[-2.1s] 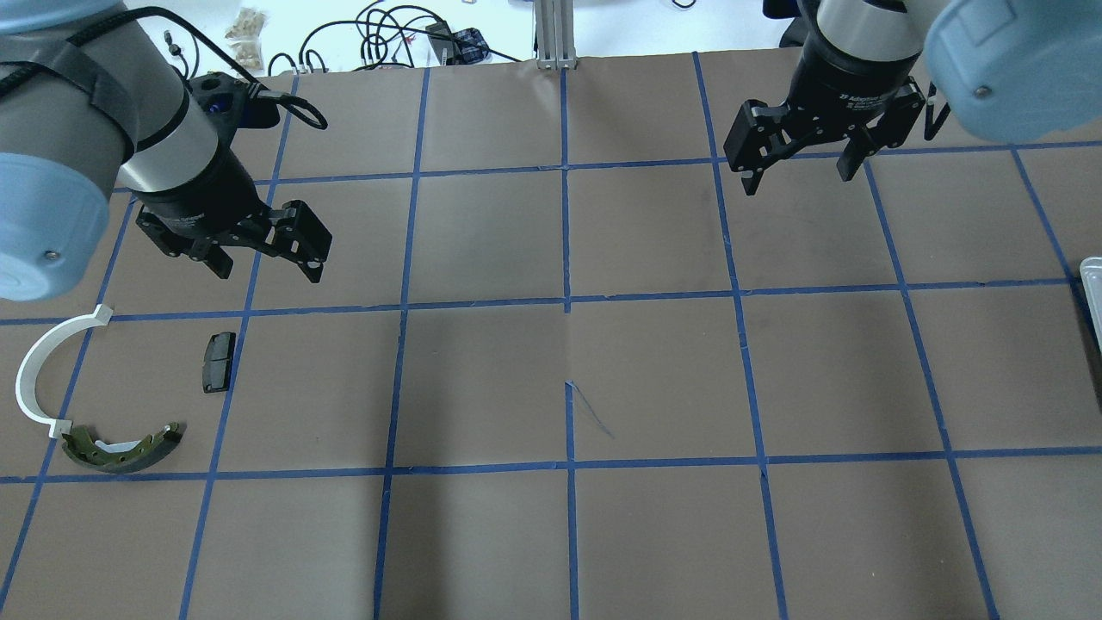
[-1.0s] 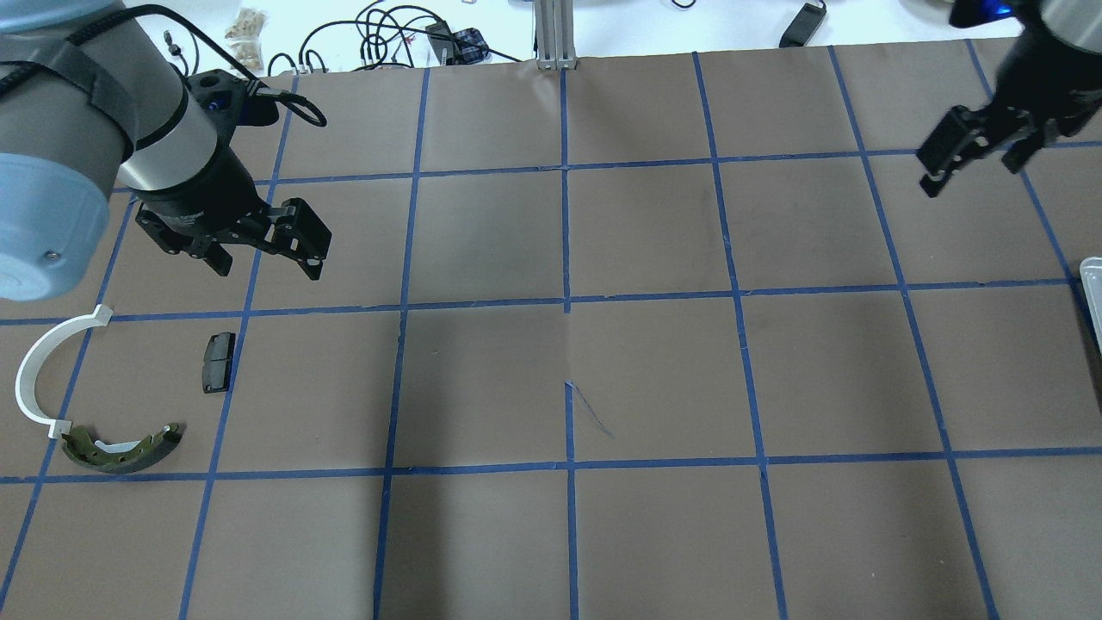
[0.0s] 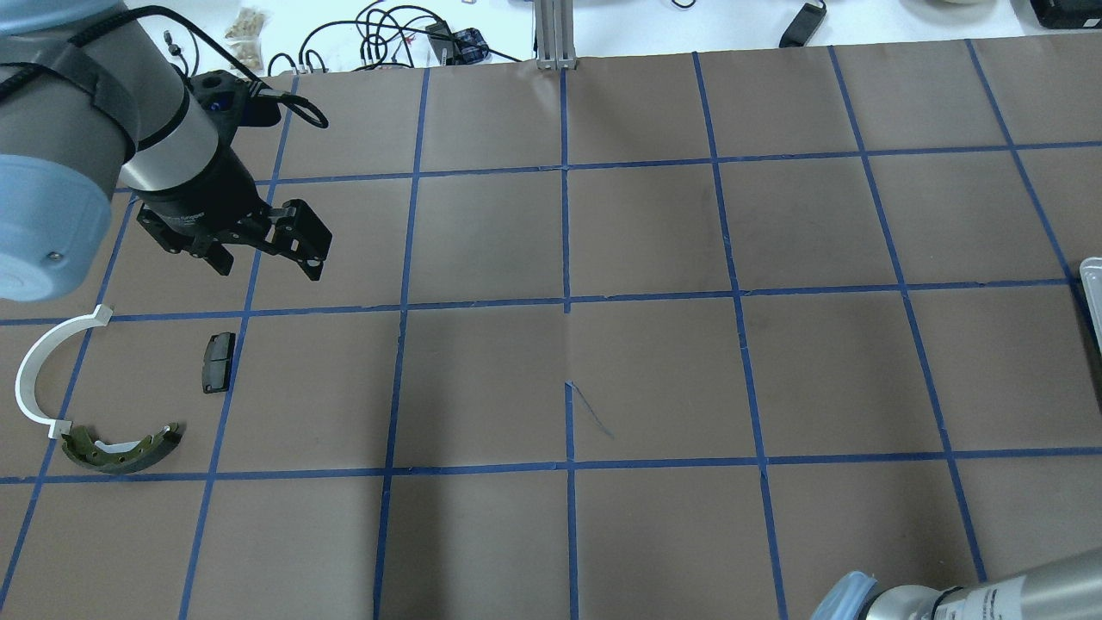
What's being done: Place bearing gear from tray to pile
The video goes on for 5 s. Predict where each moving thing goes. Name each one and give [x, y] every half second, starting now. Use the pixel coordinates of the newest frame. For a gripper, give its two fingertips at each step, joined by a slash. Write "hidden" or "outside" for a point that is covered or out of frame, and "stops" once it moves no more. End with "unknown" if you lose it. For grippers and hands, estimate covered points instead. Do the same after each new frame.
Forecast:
small black bearing gear: hidden hidden hidden hidden hidden hidden hidden [921, 270] [748, 299] [646, 328] [581, 355]
robot's right gripper: outside outside outside outside outside outside outside [967, 266]/[984, 263] [741, 298]/[760, 298] [578, 344]/[595, 349] [549, 343]/[576, 352]

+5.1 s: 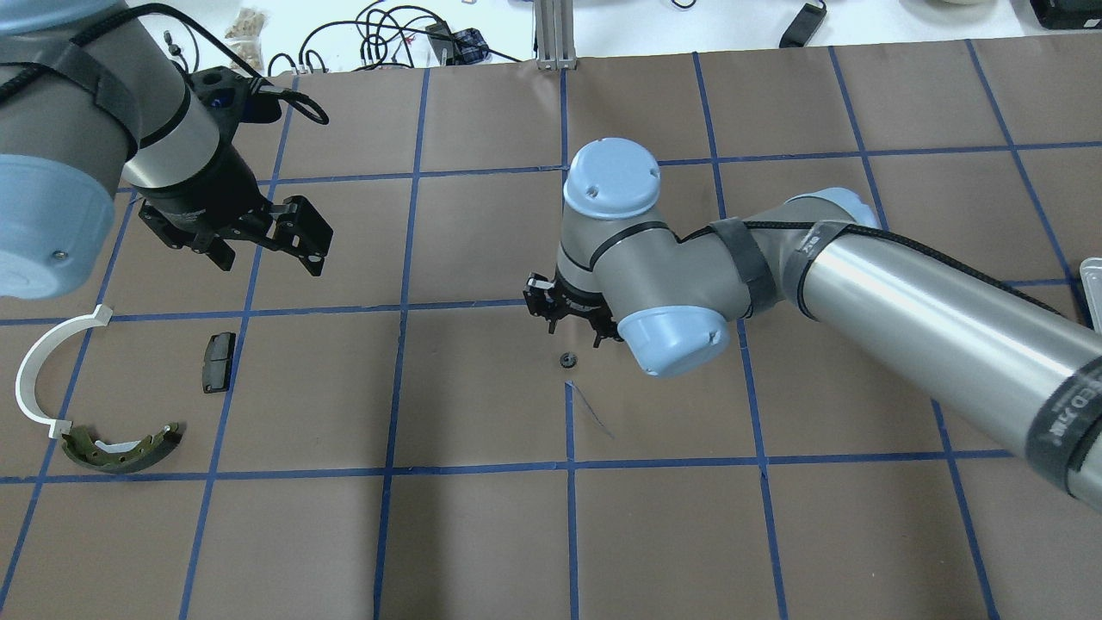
small black bearing gear: [568, 360] [568, 360] [568, 360] [568, 360] [568, 360] [568, 360] [568, 360] [553, 355] [431, 326] [310, 297] [219, 293]
robot's left gripper: [233, 267]/[315, 271] [253, 274]/[332, 274] [379, 280]/[450, 277] [486, 321]/[550, 327] [527, 341]/[587, 350] [540, 352]/[596, 362] [545, 359]/[590, 369] [558, 356]/[573, 359] [491, 309]/[507, 312] [317, 264]/[333, 266] [192, 304]/[207, 306]
robot's right gripper: [556, 331]/[593, 343] [680, 276]/[748, 278] [882, 246]/[951, 231] [1074, 287]/outside outside outside outside outside outside outside [1013, 247]/[1030, 242]

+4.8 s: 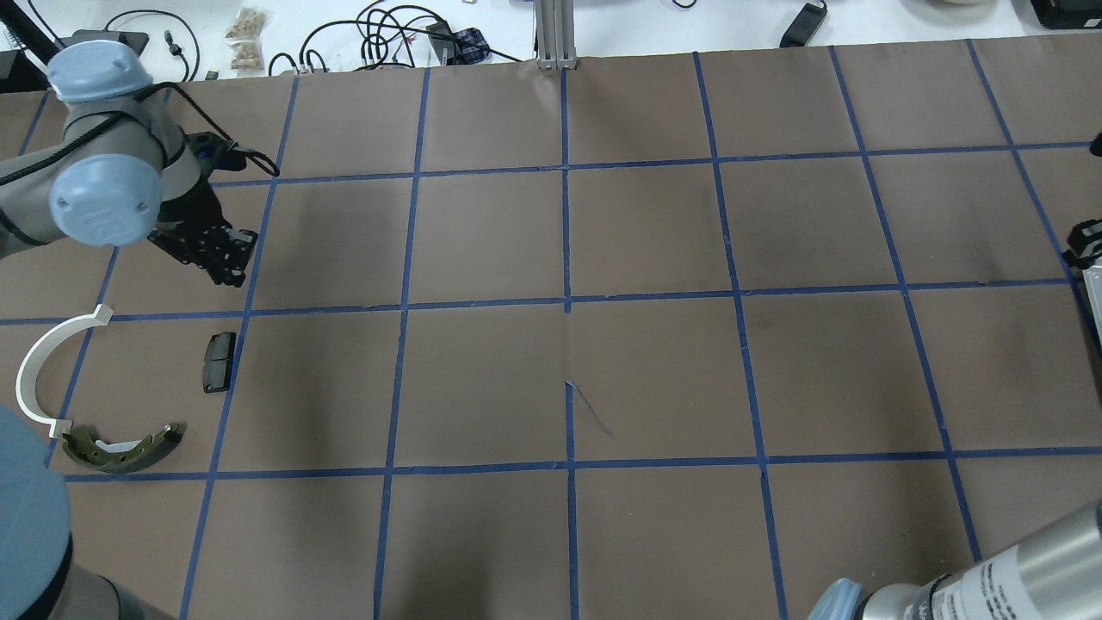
small black bearing gear: [232, 279] [195, 317] [160, 354] [165, 362] [170, 370] [174, 377] [174, 377] [174, 377] [174, 377] hidden hidden
small black bearing gear: [1073, 260] [857, 280] [655, 300] [613, 324] [571, 347] [530, 370] stops
robot's left gripper: [223, 283]/[239, 285] [156, 336]/[171, 338] [150, 359]/[164, 360] [157, 373]/[172, 374] [152, 373]/[175, 375] [135, 317]/[191, 324] [247, 266]/[309, 272] [376, 278]/[440, 279] [456, 322]/[519, 322] [486, 359]/[547, 357] [499, 369]/[547, 368]
robot's right gripper: [1077, 258]/[1093, 254] [865, 239]/[883, 236] [643, 300]/[661, 302] [541, 354]/[558, 358] [563, 312]/[614, 315] [671, 245]/[744, 241] [717, 174]/[807, 164] [723, 201]/[816, 186] [746, 210]/[837, 196] [781, 196]/[874, 188] [777, 183]/[868, 176]

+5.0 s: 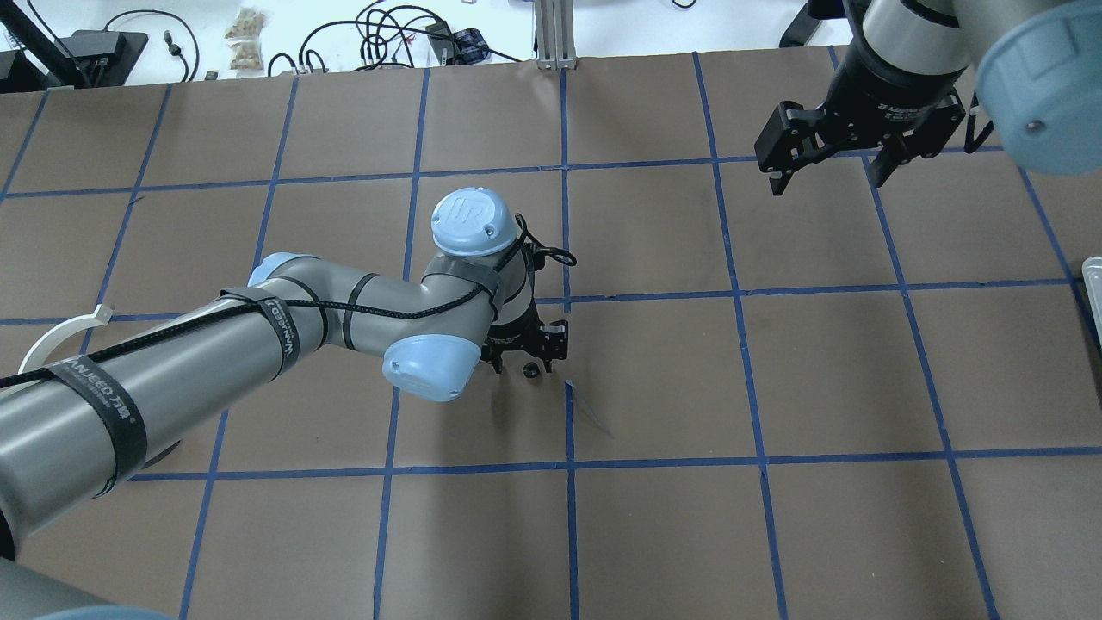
small black bearing gear: [530, 370] [529, 369] [519, 355] [449, 317] [320, 302] [201, 316] [145, 361] [146, 372] stops
robot's left gripper: [497, 369]/[549, 367] [512, 371]/[537, 370] [512, 359]/[528, 358] [452, 322]/[468, 322] [318, 280]/[333, 279] [181, 318]/[196, 318] [134, 366]/[148, 367] [140, 382]/[153, 382] [142, 378]/[155, 379] [134, 376]/[161, 378] [92, 342]/[148, 346]
robot's right gripper: [778, 187]/[869, 179] [772, 157]/[862, 149] stops

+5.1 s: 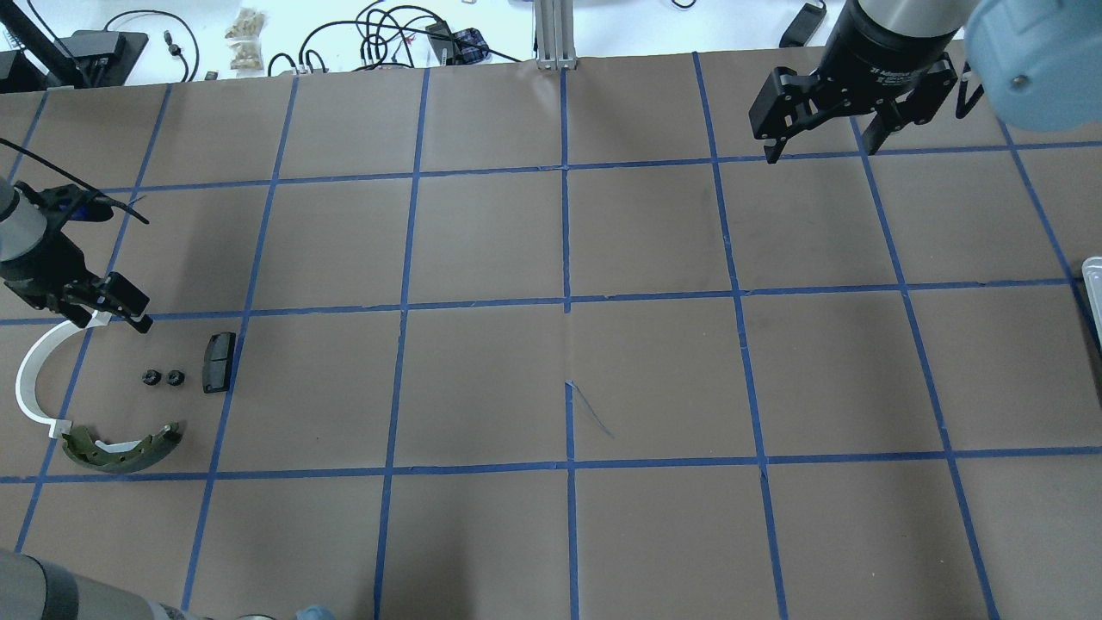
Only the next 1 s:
robot's left gripper: [89, 328]/[146, 332] [144, 257]/[211, 263] [232, 243]/[308, 251]

